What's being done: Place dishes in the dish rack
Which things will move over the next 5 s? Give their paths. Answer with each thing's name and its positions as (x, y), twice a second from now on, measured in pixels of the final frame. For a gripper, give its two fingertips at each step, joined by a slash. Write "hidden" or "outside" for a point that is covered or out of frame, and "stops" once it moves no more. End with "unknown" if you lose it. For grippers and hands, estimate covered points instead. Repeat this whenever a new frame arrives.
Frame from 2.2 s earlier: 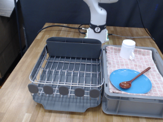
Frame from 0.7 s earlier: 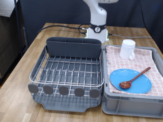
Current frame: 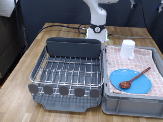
gripper: (135, 9)/(155, 12) (134, 19)/(154, 24) (133, 35)/(153, 40) (133, 40)/(152, 47) (134, 50)/(153, 57) (133, 59)/(151, 66) (132, 66)/(150, 72) (130, 69)/(147, 76) (129, 72)/(146, 79) (129, 73)/(146, 80) (135, 76)/(141, 78)

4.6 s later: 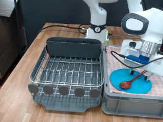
brown wooden spoon: (133, 80) (134, 81) (137, 74) (138, 66) (132, 56) (117, 48) (109, 41) (103, 35) (98, 31) (93, 27) (92, 29)
gripper: (131, 74)/(144, 80) (137, 76)/(139, 77) (139, 74)/(141, 75) (141, 63)/(143, 64) (138, 55)/(139, 56) (124, 47)/(125, 48) (117, 39)/(117, 40) (108, 35)/(108, 36) (102, 31)/(102, 32) (98, 27)/(98, 28) (97, 29)/(97, 30)

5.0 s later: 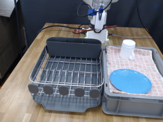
brown wooden spoon: (92, 29) (90, 32) (89, 33) (88, 33) (89, 33) (86, 36) (82, 41) (81, 43) stops
gripper: (97, 29)/(97, 30) (95, 31)/(95, 31) (94, 31)/(94, 32) (92, 31)/(93, 32) (94, 30)/(94, 31) (90, 33)/(90, 34) (86, 37)/(85, 38) (84, 36)/(84, 41) (85, 34)/(84, 42) (87, 30)/(87, 37) (87, 23)/(88, 30)

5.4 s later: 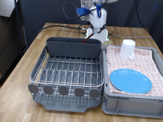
gripper: (89, 24)/(94, 32) (92, 29)/(101, 36) (104, 34)/(115, 42) (108, 34)/(121, 41) (119, 30)/(134, 37) (124, 31)/(140, 37) (126, 44)/(144, 45) (120, 53)/(135, 56) (118, 56)/(133, 58) (115, 61)/(129, 63) (114, 64)/(128, 66)

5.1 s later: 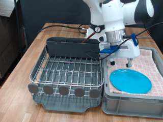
blue plate: (131, 81) (131, 81) (131, 81) (133, 81) (138, 82) (139, 81) (134, 79) (130, 76) (127, 70) (124, 60) (121, 48)
gripper: (114, 64)/(128, 67) (114, 67)/(128, 69) (115, 69)/(129, 72) (117, 70)/(129, 72) (122, 71)/(124, 71) (122, 71)/(123, 71) (119, 67)/(120, 67) (116, 61)/(116, 62) (114, 55)/(115, 55) (113, 44)/(113, 44) (111, 31)/(111, 31)

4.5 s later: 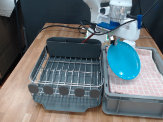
blue plate: (124, 60) (121, 48) (123, 46) (105, 39) (87, 33) (71, 28) (59, 27) (48, 27) (43, 30) (42, 34) (41, 38)
gripper: (113, 44)/(113, 44) (111, 31)/(111, 31) (113, 29)/(113, 29) (96, 22)/(96, 22) (75, 8)/(76, 9) (64, 7)/(64, 7) (41, 6)/(42, 6) (40, 6)/(40, 7) (38, 10)/(38, 10) (36, 13)/(37, 13) (36, 19)/(37, 19)

